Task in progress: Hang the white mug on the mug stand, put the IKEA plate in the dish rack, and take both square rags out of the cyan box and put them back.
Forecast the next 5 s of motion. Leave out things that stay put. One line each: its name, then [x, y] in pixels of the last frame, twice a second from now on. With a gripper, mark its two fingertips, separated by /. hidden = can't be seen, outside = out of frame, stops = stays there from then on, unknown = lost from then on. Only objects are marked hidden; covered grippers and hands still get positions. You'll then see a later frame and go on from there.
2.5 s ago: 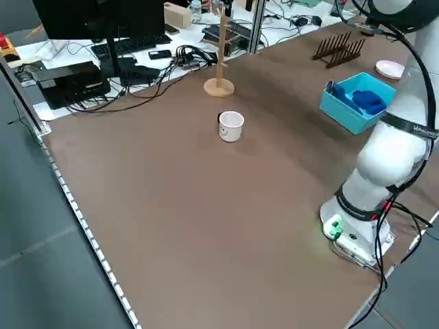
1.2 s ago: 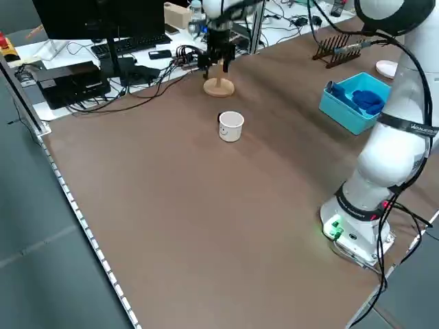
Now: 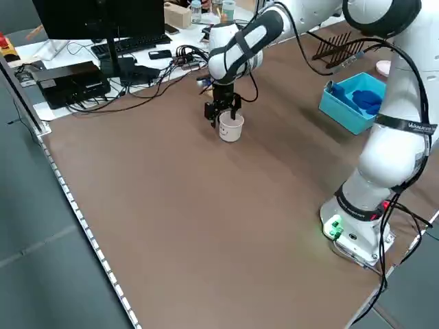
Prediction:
white mug: [230, 127] [230, 127] [228, 120] [218, 96] [207, 68] [204, 56] [207, 55] [210, 54] [211, 55] [211, 57] [211, 59]
robot's left gripper: [232, 119]/[214, 126] [228, 126]/[218, 130] [220, 122]/[219, 123] [205, 96]/[204, 96] [193, 61]/[191, 61] [193, 51]/[192, 51] [195, 50]/[194, 50] [199, 50]/[198, 50] [205, 50]/[203, 51] [213, 47]/[199, 47] [223, 40]/[203, 43]
robot's right gripper: [397, 47]/[393, 50] [393, 55]/[389, 59] [391, 57]/[387, 61] [390, 60]/[387, 63] [388, 62]/[387, 63] [389, 58]/[389, 59] [409, 19]/[409, 19] outside outside outside outside/[380, 0]

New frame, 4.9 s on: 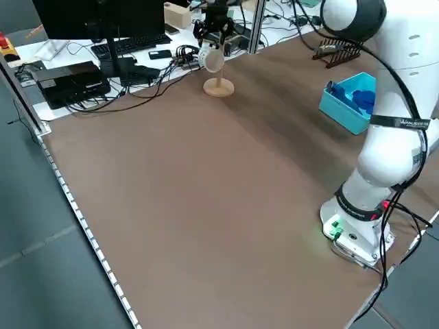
pale pink plate: hidden hidden hidden [364, 25] hidden hidden hidden hidden hidden [355, 38] [355, 38]
blue rag with grey trim: [344, 98] [344, 98] [344, 98] [344, 98] [344, 98] [344, 98] [344, 98] [344, 98] [329, 82] [313, 67] [297, 77]
robot's left gripper: [220, 42]/[200, 44] [247, 29]/[227, 33] [306, 43]/[288, 47] [344, 52]/[329, 59] [357, 68]/[345, 76] [349, 87]/[337, 94] [346, 96]/[336, 101] [339, 99]/[338, 99] [339, 75]/[338, 76] [322, 56]/[321, 56] [295, 75]/[295, 75]
robot's right gripper: outside [378, 3]/[378, 3] [377, 7]/[376, 8] [375, 11]/[375, 11] [374, 12]/[374, 13] [373, 15]/[372, 16] [373, 15]/[370, 18] [374, 12]/[366, 19] [373, 11]/[365, 19] [371, 12]/[363, 20] [370, 13]/[356, 26]

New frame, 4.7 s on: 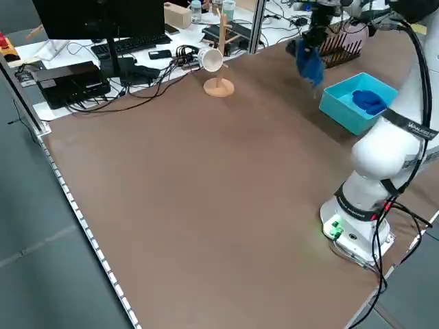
blue rag with grey trim: [307, 60] [290, 89] [271, 111] [253, 132] [235, 153] [242, 151] [255, 142] [264, 138] [251, 150] [239, 162] [229, 166]
robot's left gripper: [308, 58]/[308, 58] [289, 86]/[288, 86] [276, 116]/[275, 116] [268, 136]/[267, 136] [233, 152]/[232, 152] [205, 165]/[204, 165] [237, 140]/[236, 139] [266, 125]/[265, 125] [261, 130]/[260, 130] [232, 152]/[231, 152] [212, 164]/[211, 164]
robot's right gripper: [371, 12]/[361, 21] [370, 14]/[356, 27] [364, 22]/[350, 34] [370, 5]/[356, 17] outside outside [398, 20]/[390, 21] [388, 53]/[378, 56] [376, 84]/[365, 87] [378, 93]/[368, 98] [374, 98]/[370, 99]

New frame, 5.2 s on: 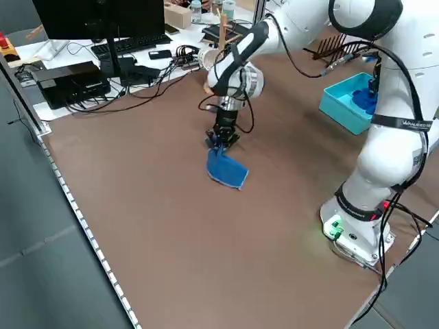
blue rag with grey trim: [226, 167] [258, 133] [291, 99] [323, 65] [337, 77] [347, 87] [343, 91] [340, 95] [340, 95] [350, 106] [354, 110]
dark blue rag: [369, 101] [371, 81] [373, 61] [375, 41] [374, 53] [374, 63] [379, 60] [383, 58] [383, 58] hidden hidden
robot's left gripper: [220, 156]/[218, 156] [247, 130]/[245, 130] [272, 97]/[271, 97] [324, 63]/[323, 63] [352, 69]/[351, 70] [346, 81]/[345, 81] [350, 84]/[340, 86] [340, 63]/[327, 67] [348, 86]/[342, 88] [350, 101]/[349, 101] [354, 96]/[351, 96]
robot's right gripper: [372, 97]/[371, 97] [375, 52]/[375, 52] [387, 19]/[386, 19] [383, 27]/[382, 27] [377, 50]/[377, 50] [381, 52]/[381, 52] [393, 47]/[392, 47] [401, 44]/[401, 44] [390, 47]/[390, 47] [383, 51]/[382, 51] [388, 42]/[388, 42]

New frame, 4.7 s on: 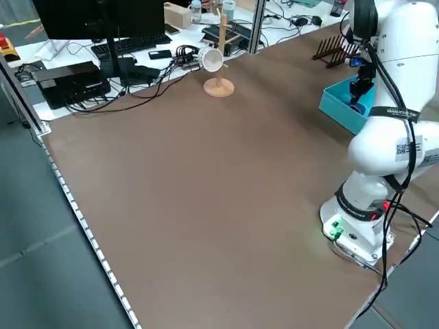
dark blue rag: hidden hidden [381, 40] [381, 49] [380, 58] [378, 68] [373, 81] [368, 94] [365, 101] stops
robot's left gripper: [355, 102]/[352, 103] [352, 87]/[345, 88] [326, 43]/[314, 46] [297, 11]/[280, 15] [272, 1]/[251, 6] [264, 8]/[242, 12] stops
robot's right gripper: [384, 51]/[384, 52] [392, 31]/[392, 31] [392, 22]/[392, 22] [389, 30]/[389, 30] [387, 47]/[386, 47] [390, 53]/[390, 53] [388, 67]/[387, 67] [391, 65]/[384, 67] [391, 45]/[378, 49] outside outside

